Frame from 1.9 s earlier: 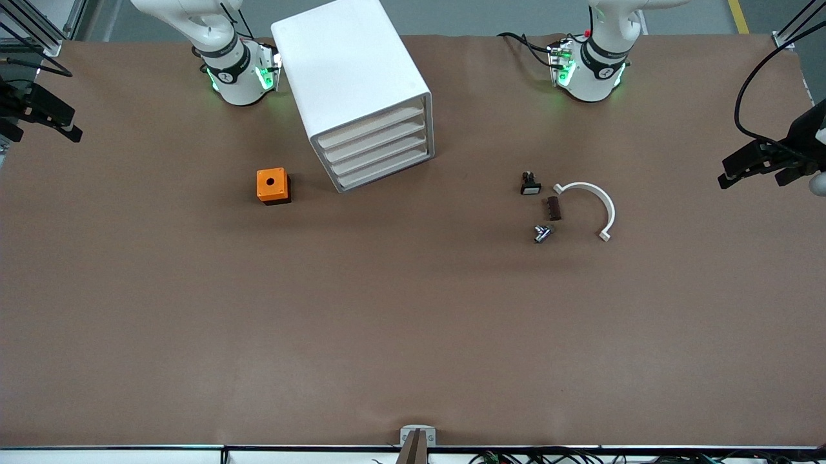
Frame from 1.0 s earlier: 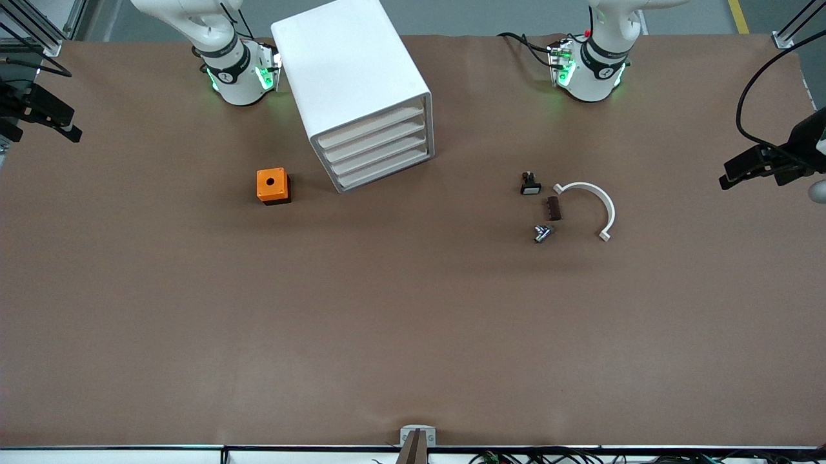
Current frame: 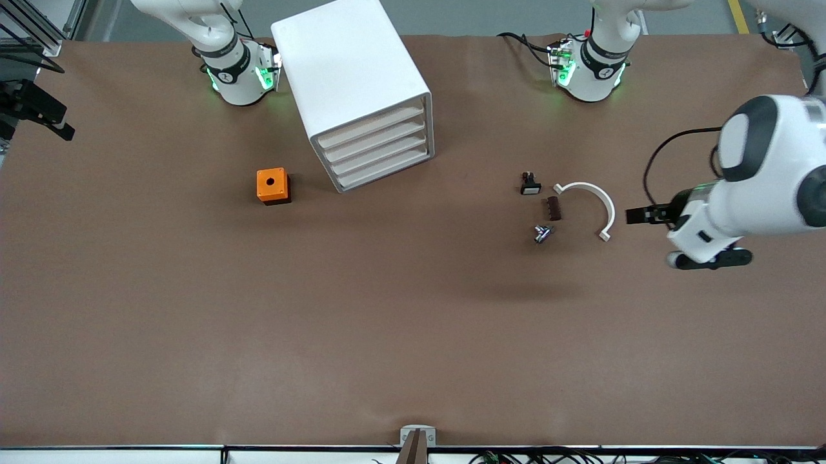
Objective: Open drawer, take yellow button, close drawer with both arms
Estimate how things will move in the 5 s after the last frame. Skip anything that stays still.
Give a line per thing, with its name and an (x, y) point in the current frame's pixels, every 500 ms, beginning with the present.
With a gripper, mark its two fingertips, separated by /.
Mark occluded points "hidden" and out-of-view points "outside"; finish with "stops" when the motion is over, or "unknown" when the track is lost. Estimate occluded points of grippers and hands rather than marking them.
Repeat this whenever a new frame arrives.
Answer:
white top drawer: (354, 75) (354, 75) (354, 75) (354, 75) (354, 75) (354, 75) (354, 76) (360, 90) (366, 104) (371, 117) (376, 128)
robot's left gripper: (630, 217)/(673, 213) (538, 202)/(573, 182) (484, 189)/(501, 155) (450, 168)/(456, 136) (424, 137)/(424, 115) (415, 137)/(414, 121) (406, 121)/(405, 108) (403, 108)/(403, 104) (405, 110)/(405, 108) (427, 145)/(426, 143) (436, 165)/(436, 155)
robot's right gripper: (14, 135)/(70, 136) (14, 136)/(70, 137) (14, 137)/(70, 138) (14, 138)/(70, 139) (18, 141)/(73, 142) (21, 144)/(76, 145) (20, 144)/(75, 146) (21, 147)/(76, 148) (27, 164)/(81, 166) (85, 203)/(131, 209) (229, 155)/(268, 178)

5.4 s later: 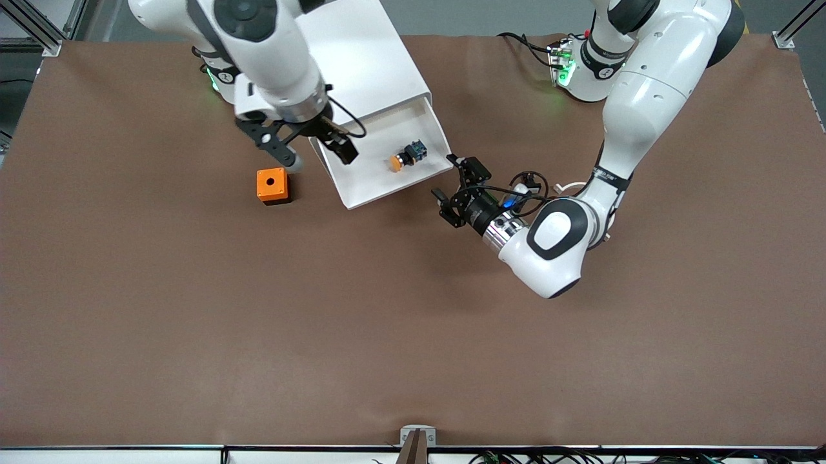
white top drawer: (379, 137) (379, 137) (379, 137) (379, 137) (379, 137) (379, 137) (379, 137) (375, 126) (365, 105) (358, 89) (356, 83)
yellow push button: (409, 156) (409, 156) (409, 156) (409, 156) (386, 166) (298, 210) (201, 264) (169, 291) (171, 304) (173, 312) (173, 312)
robot's left gripper: (434, 187)/(447, 156) (445, 215)/(470, 185) (452, 249)/(481, 224) (450, 252)/(483, 230) (449, 250)/(482, 228) (439, 234)/(472, 215) (410, 210)/(444, 195) (392, 191)/(427, 176) (375, 168)/(407, 152) (363, 152)/(394, 133) (361, 148)/(390, 128)
robot's right gripper: (313, 133)/(346, 160) (374, 137)/(401, 165) (394, 145)/(419, 172) (403, 149)/(417, 165) (397, 156)/(408, 168) (295, 204)/(310, 213) (190, 265)/(206, 269) (153, 296)/(169, 296) (160, 308)/(175, 308) (160, 312)/(181, 310) (146, 310)/(182, 307)

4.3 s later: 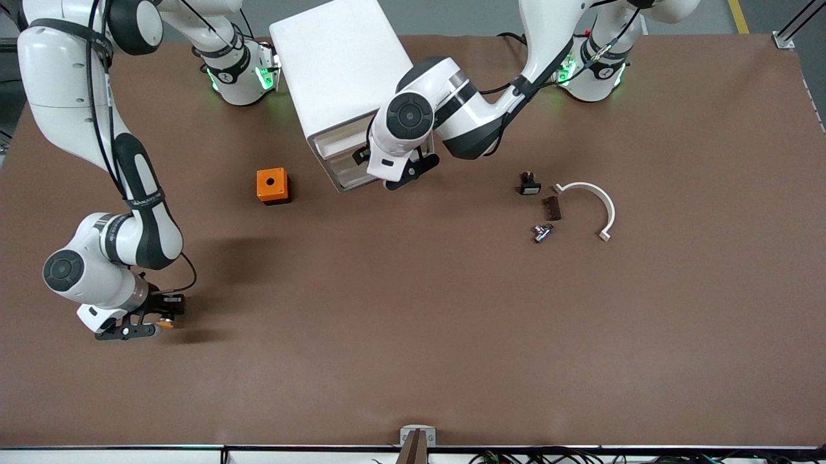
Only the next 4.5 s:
white top drawer: (359, 92) (357, 85) (355, 79) stops
robot's left gripper: (365, 155)/(397, 137) (361, 148)/(390, 128) (360, 150)/(390, 129) (398, 205)/(428, 180) (506, 209)/(543, 189) (623, 184)/(666, 174) (690, 147)/(735, 145) (706, 152)/(757, 150) (717, 166)/(771, 165) (715, 170)/(768, 169)
robot's right gripper: (163, 311)/(178, 310) (150, 314)/(185, 311) (117, 280)/(156, 279) (70, 216)/(115, 217) (27, 193)/(77, 195) (20, 178)/(71, 181) outside/(52, 140) (17, 136)/(70, 138) (14, 137)/(68, 140) (5, 138)/(60, 140)

